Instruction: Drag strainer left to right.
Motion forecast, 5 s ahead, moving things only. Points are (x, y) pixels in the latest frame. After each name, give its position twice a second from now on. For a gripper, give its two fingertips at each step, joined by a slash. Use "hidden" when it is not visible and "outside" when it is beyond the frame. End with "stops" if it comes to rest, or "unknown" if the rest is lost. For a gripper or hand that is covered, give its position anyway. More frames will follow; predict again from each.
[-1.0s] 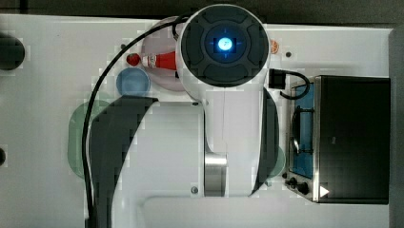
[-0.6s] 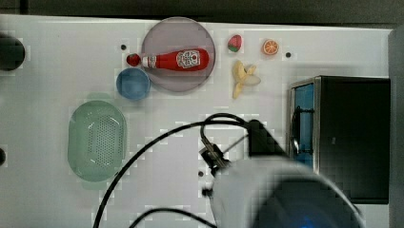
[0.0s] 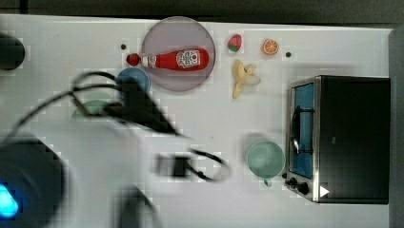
green oval strainer: (97, 140) (97, 140) (97, 140) (98, 141) (107, 144) (116, 140) (135, 139) (164, 139) (192, 139) (211, 140) (213, 139)
gripper: (154, 158)/(124, 120) (86, 176)/(76, 146) (76, 162)/(71, 132) (98, 152)/(96, 125) (123, 155)/(124, 130) (132, 144)/(133, 118) (155, 149)/(157, 125) (183, 148)/(186, 123) (208, 151)/(211, 126) (223, 149)/(226, 125) (229, 150)/(229, 125)

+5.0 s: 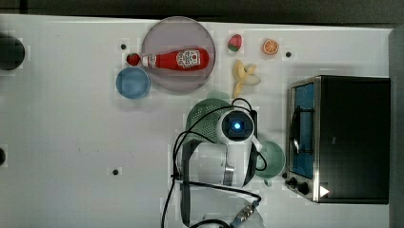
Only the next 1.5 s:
gripper: (229, 150)/(229, 125) (227, 149)/(218, 123) (241, 135)/(221, 103) (254, 149)/(226, 110)

